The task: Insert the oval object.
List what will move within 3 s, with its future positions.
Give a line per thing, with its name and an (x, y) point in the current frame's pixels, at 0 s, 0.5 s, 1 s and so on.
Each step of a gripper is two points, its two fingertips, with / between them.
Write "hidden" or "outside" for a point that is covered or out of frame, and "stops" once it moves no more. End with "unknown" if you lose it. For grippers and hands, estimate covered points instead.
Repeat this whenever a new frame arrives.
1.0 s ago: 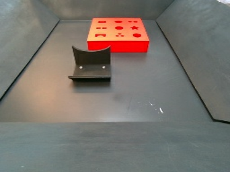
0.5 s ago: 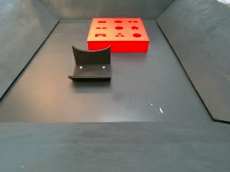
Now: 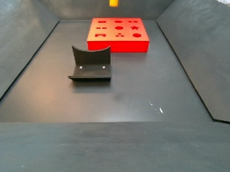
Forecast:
yellow oval peg: (114, 1) (116, 3) (118, 6) (119, 7) (119, 8) stops
robot gripper: outside outside outside (114, 4)/(124, 4) (114, 5)/(124, 6) (114, 7)/(124, 7) (114, 8)/(124, 8)

